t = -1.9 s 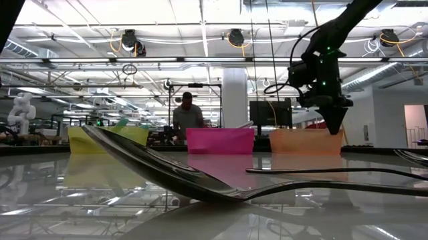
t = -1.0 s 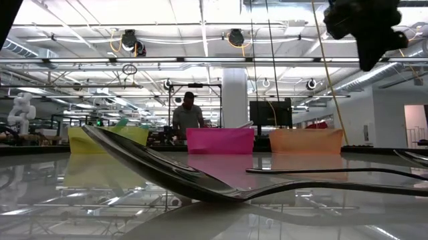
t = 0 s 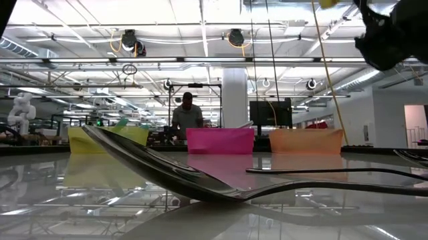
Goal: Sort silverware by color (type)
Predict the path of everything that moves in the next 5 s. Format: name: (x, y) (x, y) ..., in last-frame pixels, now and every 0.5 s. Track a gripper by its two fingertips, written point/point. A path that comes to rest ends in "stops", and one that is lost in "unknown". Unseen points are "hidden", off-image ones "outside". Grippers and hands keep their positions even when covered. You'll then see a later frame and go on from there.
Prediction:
metal spoon: (419, 159) (419, 161) (417, 141) (409, 94) (386, 55) (358, 54) (338, 46) (330, 47) (321, 48) (317, 50) (326, 39)
robot's left gripper: outside outside outside outside outside outside (247, 20)/outside (265, 32)/(290, 9) (270, 40)/(292, 20) (281, 35)/(290, 26) (287, 30)/(287, 30)
robot's right gripper: outside outside outside outside (384, 52)/(384, 53) (348, 53)/(348, 53) (322, 45)/(322, 46) (311, 47)/(311, 48) (308, 47)/(308, 47) stops

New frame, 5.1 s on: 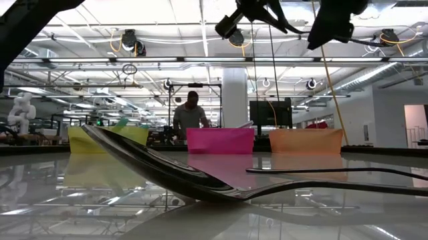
metal spoon: (328, 37) (342, 17) (339, 18) (332, 25) (331, 28) (329, 31) (316, 43) (308, 69) (309, 106) (305, 121) hidden
robot's left gripper: (286, 30)/(286, 30) (299, 16)/(299, 16) (297, 21)/(297, 20) (294, 25)/(294, 25) (293, 26)/(293, 26) (293, 26)/(297, 19) (257, 24)/(269, 8) (247, 24)/(254, 10) (204, 43)/(210, 36) (201, 48)/(207, 43) (201, 49)/(207, 43)
robot's right gripper: (310, 44)/(310, 50) (353, 9)/(351, 32) (356, 5)/(350, 26) (350, 30)/(347, 42) (347, 41)/(345, 45) (344, 46)/(344, 47) (335, 55)/(336, 56) (312, 76)/(312, 76) (318, 108)/(319, 108) (322, 133)/(322, 133) (321, 135)/(321, 134)

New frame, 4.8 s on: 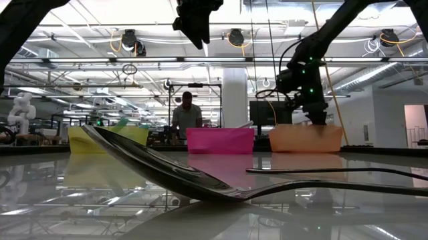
metal spoon: (358, 171) (358, 171) (358, 171) (358, 171) (358, 171) (358, 171) (358, 171) (358, 171) (358, 172) (356, 173) (351, 144)
robot's left gripper: (201, 48)/(207, 43) (201, 48)/(208, 42) (200, 46)/(206, 39) (219, 29)/(221, 19) (229, 11)/outside outside (354, 68)/(366, 39) (366, 134)/(388, 123) (372, 161)/(386, 169) (383, 171)/(385, 175) (365, 157)/(366, 157)
robot's right gripper: (323, 136)/(323, 135) (318, 131)/(319, 129) (309, 112)/(313, 113) (301, 64)/(306, 70) (333, 30)/(336, 40) (360, 3)/(358, 17) outside/(366, 13) outside/(367, 13) (368, 2)/(365, 16) stops

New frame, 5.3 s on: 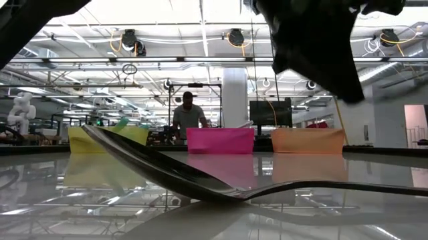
metal spoon: (346, 99) (301, 22) hidden hidden hidden hidden hidden hidden (276, 23) (277, 44) (286, 79)
robot's left gripper: (349, 98)/(349, 98) (307, 22)/(307, 22) outside outside outside outside outside outside (220, 1)/outside (216, 8)/(218, 4) (215, 4)/outside
robot's right gripper: (363, 2)/(361, 15) (364, 9)/(364, 22) outside/(328, 9) outside outside/(291, 8) outside/(279, 5) (281, 2)/(281, 2) (288, 13)/(288, 13) (274, 30)/(275, 30) (284, 53)/(284, 53) (297, 89)/(298, 89)

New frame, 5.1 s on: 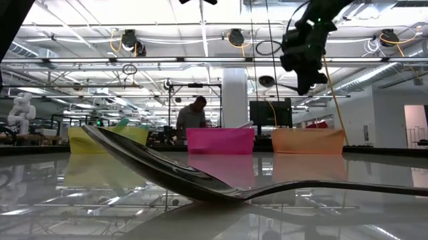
metal spoon: (288, 87) (293, 107) (299, 123) hidden hidden hidden hidden hidden hidden hidden hidden
robot's left gripper: (215, 3)/outside (216, 4)/outside (216, 4)/outside (216, 4)/outside (218, 7)/(221, 2) (222, 13)/(225, 0) outside (267, 16)/outside (319, 74)/(374, 14) (303, 139)/(357, 124) (312, 148)/(335, 148)
robot's right gripper: (301, 94)/(301, 94) (315, 114)/(315, 114) (330, 126)/(330, 126) (333, 127)/(334, 127) (326, 109)/(330, 111) (315, 53)/(319, 57) (346, 18)/(347, 28) outside/(347, 8) outside/(341, 5) outside/(328, 13) outside/(325, 10)

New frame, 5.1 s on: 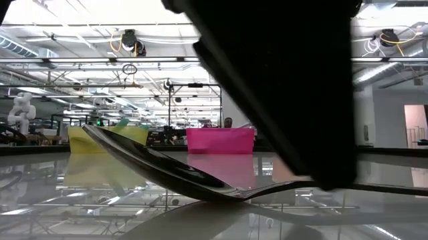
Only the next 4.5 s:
metal spoon: (226, 183) (227, 189) (230, 189) (246, 106) (261, 23) hidden hidden hidden hidden hidden
robot's left gripper: (292, 152)/(307, 154) (280, 193)/(296, 208) (291, 190)/(293, 191) (278, 102)/(278, 101) (270, 24)/(270, 24) outside outside outside outside outside
robot's right gripper: outside/(324, 10) outside/(322, 8) outside/(323, 8) outside outside outside outside outside outside outside

